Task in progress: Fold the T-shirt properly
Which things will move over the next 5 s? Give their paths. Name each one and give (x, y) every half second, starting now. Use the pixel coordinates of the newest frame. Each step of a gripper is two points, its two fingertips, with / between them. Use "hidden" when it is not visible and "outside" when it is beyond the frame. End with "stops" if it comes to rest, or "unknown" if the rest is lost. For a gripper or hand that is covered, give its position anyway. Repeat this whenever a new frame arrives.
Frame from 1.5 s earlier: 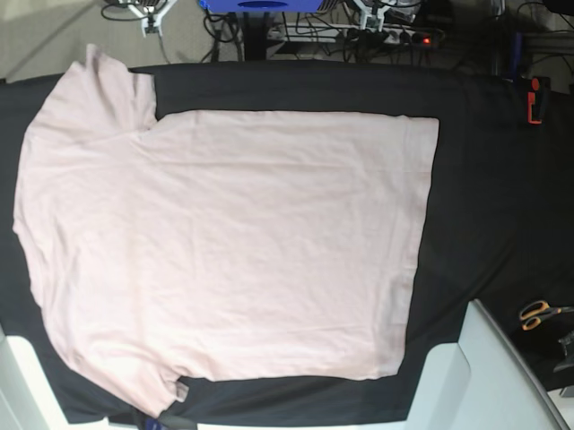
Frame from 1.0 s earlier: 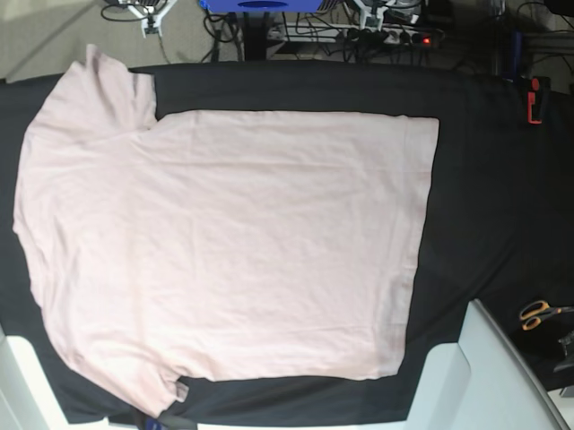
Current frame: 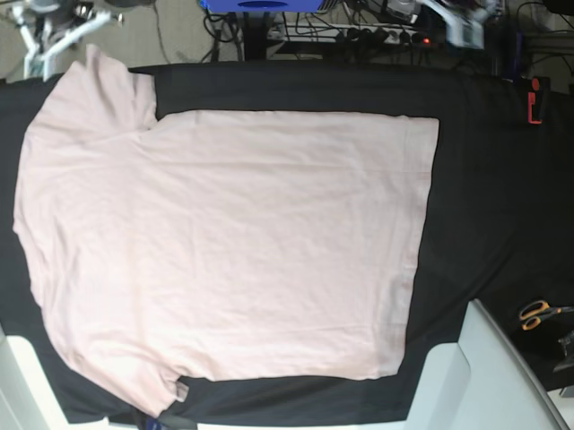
robot's left gripper: (442, 46)/(441, 46) (473, 120)/(470, 120) (510, 112)/(510, 112) (498, 119)/(497, 119) (476, 127)/(475, 127) (438, 116)/(423, 118) (453, 114)/(438, 116) (471, 130)/(440, 136) (436, 136)/(405, 138) (412, 136)/(410, 136) (412, 141)/(411, 141)
robot's right gripper: (74, 54)/(73, 54) (49, 115)/(22, 105) (57, 114)/(37, 99) (64, 113)/(48, 100) (71, 102)/(71, 102) (72, 103)/(72, 103) (72, 103)/(72, 103) (72, 103)/(72, 102) (72, 103)/(72, 102) (72, 103)/(72, 103) (74, 120)/(74, 120)

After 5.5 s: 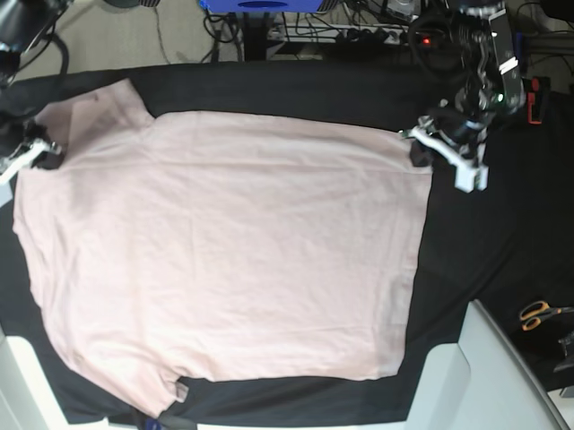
pale pink T-shirt: (213, 243) (211, 263) (212, 274) (214, 285) (215, 289) stops
robot's left gripper: (414, 165)/(413, 165) (405, 199)/(404, 199) (410, 221)/(409, 221) (411, 246)/(410, 246) (405, 259)/(405, 259) (405, 271)/(404, 271) (407, 271)/(406, 271) (427, 291)/(399, 299) (463, 235)/(423, 243) (461, 186)/(421, 190) (453, 179)/(413, 183)
robot's right gripper: (55, 170)/(55, 169) (45, 203)/(44, 203) (62, 232)/(61, 232) (50, 264)/(50, 264) (54, 274)/(54, 274) (62, 283)/(62, 283) (64, 293)/(63, 293) (73, 315)/(50, 297) (3, 218)/(5, 191) (21, 230)/(26, 203) (34, 227)/(35, 225)

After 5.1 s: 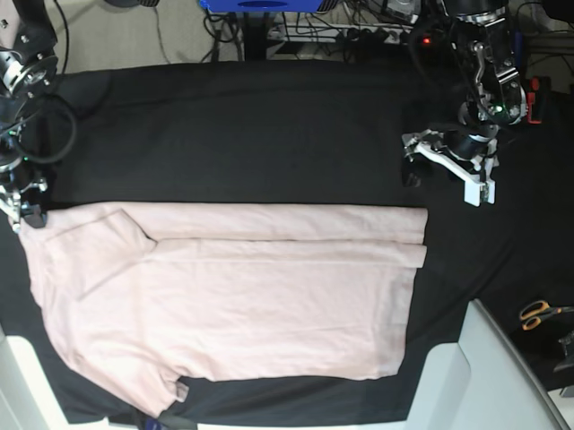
pale pink T-shirt: (216, 292) (216, 292) (216, 292) (216, 292) (216, 292) (216, 292) (214, 282) (218, 247) (223, 223) (229, 194) (231, 184)
robot's left gripper: (449, 180)/(408, 185) (430, 185)/(392, 202) (435, 208)/(404, 232) (420, 224)/(391, 249) (410, 231)/(392, 250) (401, 230)/(400, 230) (401, 212)/(401, 213) (410, 169)/(409, 169) (418, 142)/(417, 142) (434, 114)/(433, 114) (433, 101)/(432, 101)
robot's right gripper: (35, 226)/(35, 226) (35, 224)/(35, 223) (35, 222)/(35, 222) (35, 222)/(35, 222) (35, 222)/(35, 222) (35, 222)/(35, 222) (27, 204)/(27, 204) (23, 180)/(23, 180) (32, 148)/(31, 147) (33, 120)/(33, 119) (35, 107)/(35, 106)

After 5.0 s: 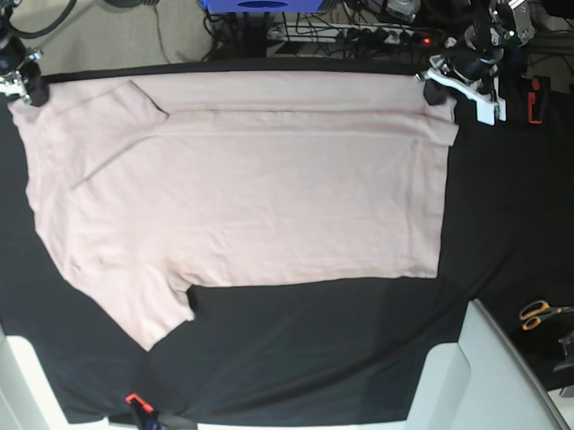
robot's left gripper: (433, 101)/(432, 101) (433, 97)/(432, 97) (450, 91)/(424, 98) (490, 75)/(461, 88) (544, 138)/(509, 147) (520, 201)/(483, 202) (521, 202)/(484, 202) (522, 204)/(484, 205) (520, 198)/(483, 200) (519, 201)/(482, 203) (472, 259)/(436, 262)
robot's right gripper: (35, 107)/(35, 106) (35, 107)/(35, 106) (40, 120)/(35, 99) (34, 89)/(29, 65) outside (54, 279)/(28, 271) (96, 276)/(67, 273) (71, 282)/(41, 277) (85, 270)/(55, 265) (70, 262)/(69, 262) (72, 266)/(71, 266)

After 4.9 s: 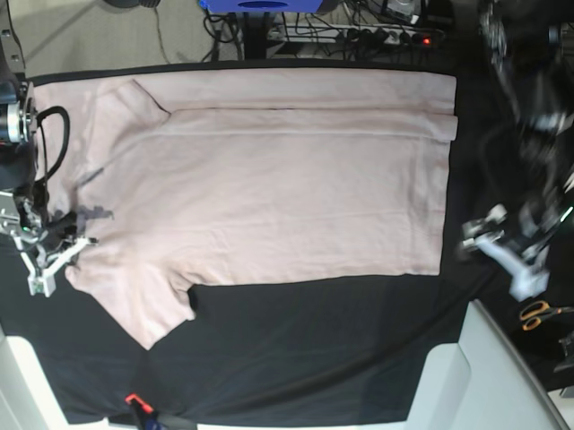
pale pink T-shirt: (232, 181) (232, 181) (232, 181) (232, 181) (232, 181) (230, 179) (229, 170) (219, 162) stops
robot's left gripper: (494, 252)/(460, 259) (451, 257)/(418, 268) (435, 264)/(402, 275) (418, 268)/(417, 268) (426, 272)/(425, 272) (434, 261)/(433, 261) (448, 248)/(446, 248) (433, 199)/(432, 199) (428, 183)/(426, 183) stops
robot's right gripper: (74, 266)/(72, 266) (70, 261)/(69, 261) (70, 260)/(69, 260) (72, 265)/(71, 265) (73, 271)/(71, 271) (69, 271)/(67, 271) (60, 272)/(59, 272) (56, 242)/(54, 242) (72, 251)/(48, 252) (108, 294)/(83, 296) (125, 276)/(99, 277)

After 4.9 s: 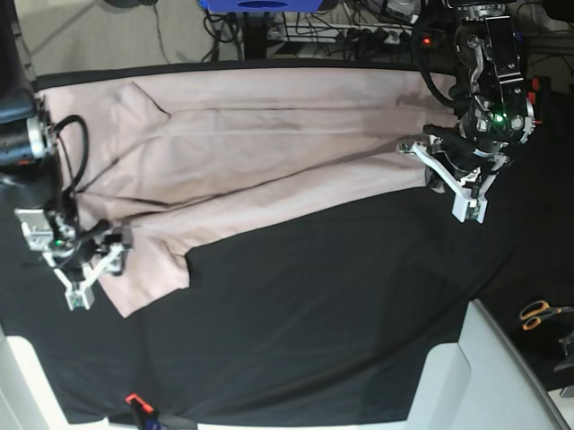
pale pink T-shirt: (216, 159) (217, 160) (227, 165) (223, 168) (222, 157) (223, 147) (226, 145) (227, 145) (227, 143) stops
robot's left gripper: (430, 184)/(429, 184) (431, 186)/(429, 186) (444, 220)/(443, 220) (444, 221)/(442, 221) (432, 213)/(431, 212) (424, 179)/(422, 179) (423, 179)/(422, 178) (434, 181)/(432, 180) (430, 160)/(429, 159) stops
robot's right gripper: (121, 276)/(96, 277) (113, 277)/(112, 277) (117, 291)/(116, 291) (109, 313)/(109, 313) (93, 271)/(92, 271) (77, 225)/(76, 225) (86, 208)/(85, 208) (87, 190)/(86, 190) (91, 173)/(90, 173) (93, 163)/(93, 163) (99, 149)/(98, 149)

